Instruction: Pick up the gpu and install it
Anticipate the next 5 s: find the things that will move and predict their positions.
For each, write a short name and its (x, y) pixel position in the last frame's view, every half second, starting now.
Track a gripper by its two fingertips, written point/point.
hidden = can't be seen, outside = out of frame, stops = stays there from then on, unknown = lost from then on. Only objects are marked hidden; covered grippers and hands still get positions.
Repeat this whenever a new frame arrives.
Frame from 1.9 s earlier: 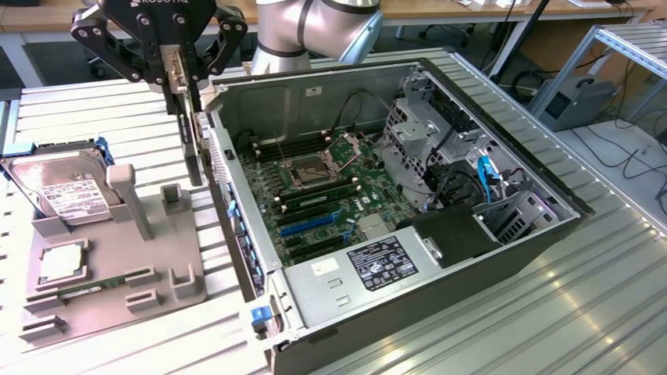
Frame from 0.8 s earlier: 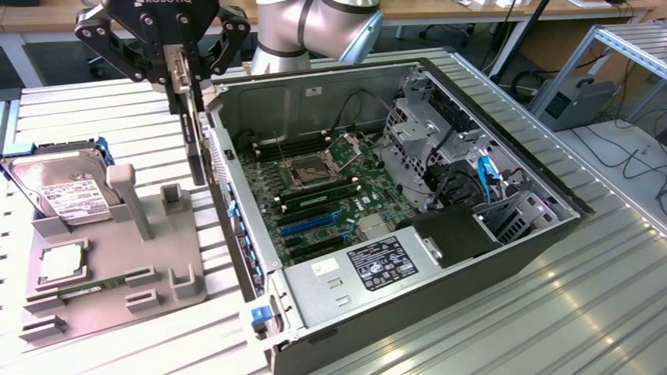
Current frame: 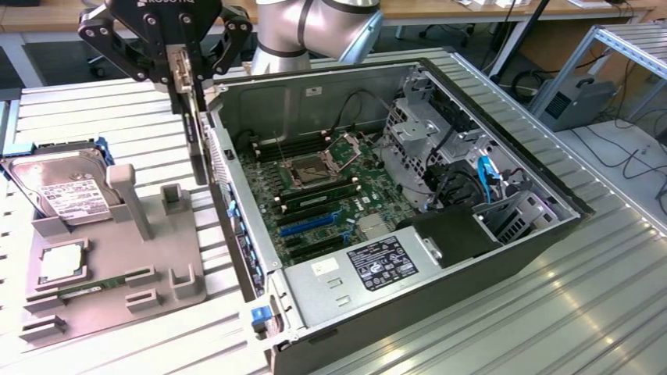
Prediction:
graphics card: (193, 122) (195, 122) (197, 122) (200, 122) (204, 121) (207, 121) (211, 121) (213, 120) (216, 120) (218, 120) (221, 120)
gripper: (199, 105)/(181, 107) (202, 105)/(183, 107) (203, 105)/(185, 107) (206, 105)/(188, 107) (210, 105)/(192, 106) (212, 104)/(195, 106) (215, 104)/(198, 106) (218, 104)/(201, 106) (220, 103)/(203, 105) stops

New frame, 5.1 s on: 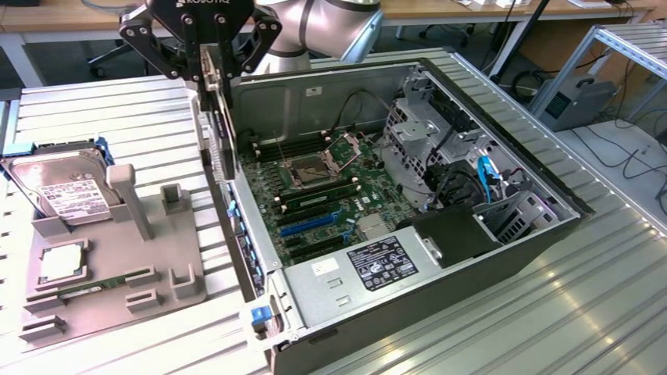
graphics card: (222, 120) (225, 119) (227, 119) (230, 119) (233, 119) (235, 119) (238, 119) (240, 119) (242, 119) stops
gripper: (226, 103)/(209, 105) (228, 103)/(211, 105) (231, 102)/(214, 104) (233, 102)/(216, 104) (235, 102)/(218, 104) (237, 102)/(220, 104) (239, 102)/(223, 104) (242, 102)/(225, 104) stops

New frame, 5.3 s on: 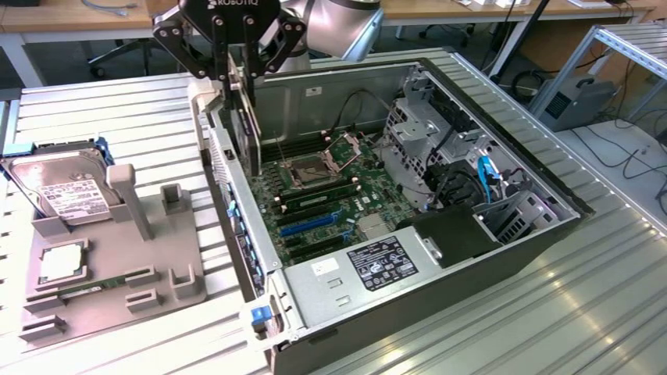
graphics card: (247, 119) (249, 119) (250, 119) (251, 119) (253, 119) (254, 119) (255, 119) (257, 119) (259, 119) stops
gripper: (248, 102)/(231, 104) (249, 102)/(232, 104) (250, 102)/(234, 104) (251, 102)/(235, 104) (253, 102)/(237, 104) (254, 102)/(238, 104) (256, 102)/(240, 104) (258, 102)/(242, 104) (260, 102)/(244, 104) stops

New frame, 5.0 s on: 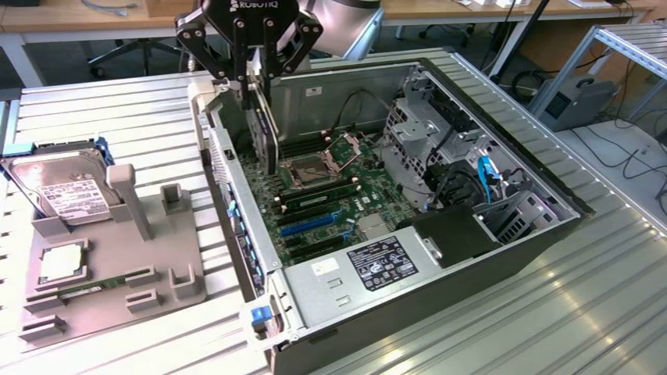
graphics card: (263, 119) (265, 119) (267, 119) (269, 119) (271, 119) (273, 119) (275, 119) (277, 119) (279, 119) (282, 119) (285, 119)
gripper: (264, 102)/(248, 104) (265, 102)/(250, 104) (267, 102)/(252, 104) (269, 102)/(253, 104) (271, 102)/(255, 104) (273, 102)/(257, 104) (275, 102)/(259, 104) (277, 102)/(261, 104) (278, 102)/(263, 104) (281, 102)/(266, 104) (284, 102)/(269, 104)

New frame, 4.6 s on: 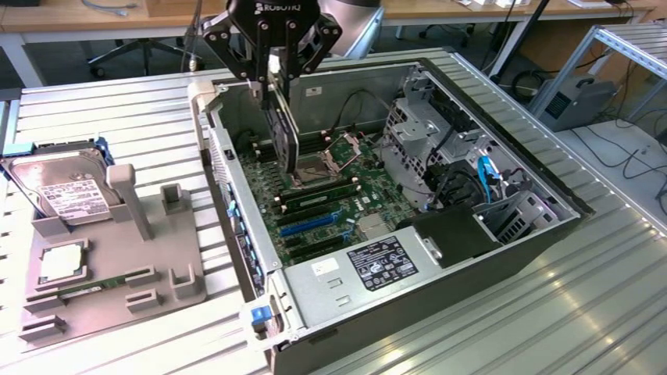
graphics card: (282, 119) (286, 119) (291, 119) (299, 119) (306, 119) (308, 119) (310, 119) (313, 119) (316, 119) stops
gripper: (282, 102)/(267, 104) (285, 102)/(270, 104) (289, 102)/(274, 104) (297, 102)/(282, 104) (303, 102)/(289, 104) (306, 102)/(291, 104) (308, 102)/(294, 104) (310, 102)/(296, 103) (313, 102)/(298, 103) stops

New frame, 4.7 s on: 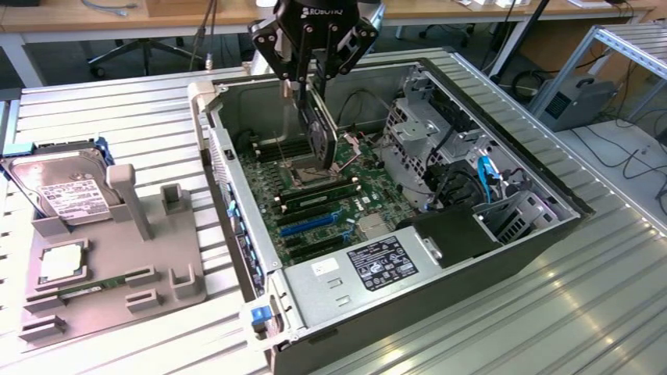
graphics card: (319, 119) (322, 119) (324, 119) (326, 118) (328, 118) (330, 118) (332, 118) (335, 118) (337, 118) stops
gripper: (316, 102)/(302, 103) (319, 102)/(305, 103) (321, 102)/(307, 103) (323, 102)/(309, 103) (325, 102)/(311, 103) (327, 102)/(314, 103) (330, 101)/(316, 103) (332, 101)/(318, 103) (334, 101)/(321, 103) stops

